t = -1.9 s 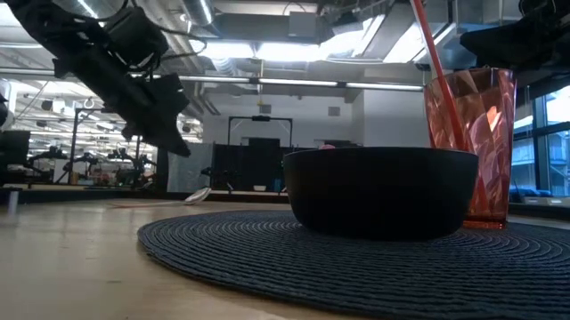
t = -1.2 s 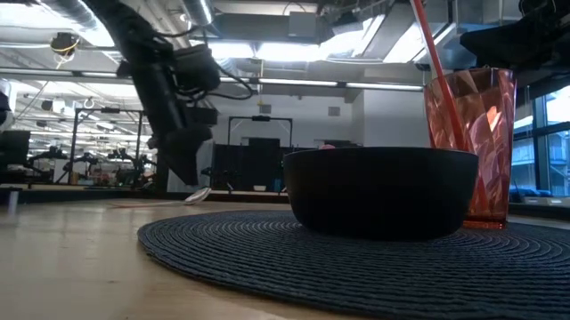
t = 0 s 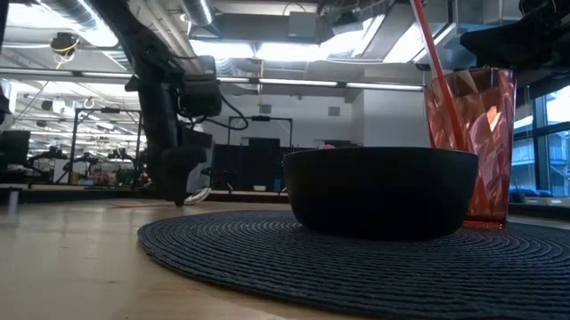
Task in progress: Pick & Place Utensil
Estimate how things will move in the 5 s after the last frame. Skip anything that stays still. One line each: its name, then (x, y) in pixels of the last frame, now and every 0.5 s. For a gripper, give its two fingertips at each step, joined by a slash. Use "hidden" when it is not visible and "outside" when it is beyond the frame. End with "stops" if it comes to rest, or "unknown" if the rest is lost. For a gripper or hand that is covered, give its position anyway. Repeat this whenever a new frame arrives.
metal spoon with orange handle: (173, 200) (175, 200) (179, 201) (197, 192) (209, 188) (214, 183) (237, 132) (261, 130) (284, 128) (313, 148) hidden
robot's left gripper: (172, 200)/(181, 204) (176, 208)/(178, 211) (180, 210)/(180, 210) (201, 199)/(200, 199) (209, 188)/(209, 188) (212, 182)/(212, 182) (226, 134)/(226, 134) (278, 119)/(278, 119) (292, 106)/(292, 106) (294, 120)/(294, 120) (293, 128)/(293, 128)

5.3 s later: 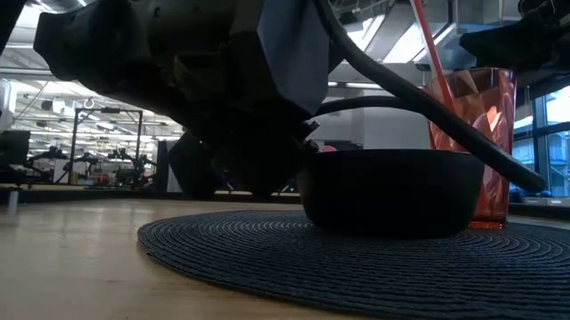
robot's left gripper: (293, 127)/(293, 127) (294, 124)/(294, 124) (312, 126)/(312, 126) (314, 136)/(310, 138) (317, 99)/(308, 109) (204, 53)/(204, 53) (193, 71)/(193, 71) outside (132, 7)/(132, 7) (136, 29)/(136, 29) (140, 65)/(140, 65)
robot's right gripper: (466, 36)/(465, 37) (466, 36)/(465, 37) (466, 36)/(465, 37) (466, 36)/(465, 37) (466, 36)/(465, 37) (466, 37)/(465, 38) (466, 37)/(464, 39) (463, 35)/(463, 36) (473, 19)/(473, 19) (473, 20)/(473, 21) (472, 30)/(472, 30)

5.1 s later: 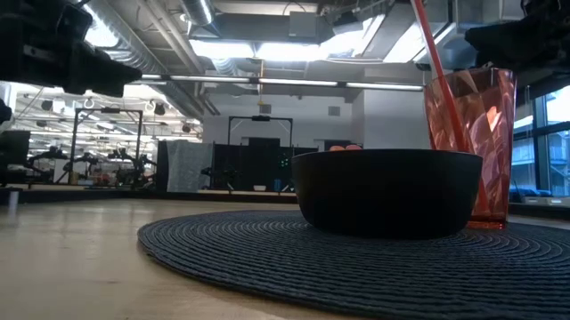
robot's left gripper: (140, 73)/(140, 73) (140, 63)/(140, 63) (141, 60)/(141, 60) (148, 73)/(148, 73) (148, 71)/(148, 71) (145, 73)/(145, 73) stops
robot's right gripper: (472, 31)/(472, 31) (463, 41)/(463, 41) (459, 46)/(459, 46) (457, 46)/(457, 46) (450, 63)/(450, 63) (449, 86)/(449, 86) (448, 78)/(448, 78) (451, 64)/(451, 64) (462, 52)/(462, 52) (458, 62)/(458, 62) (458, 59)/(457, 60)

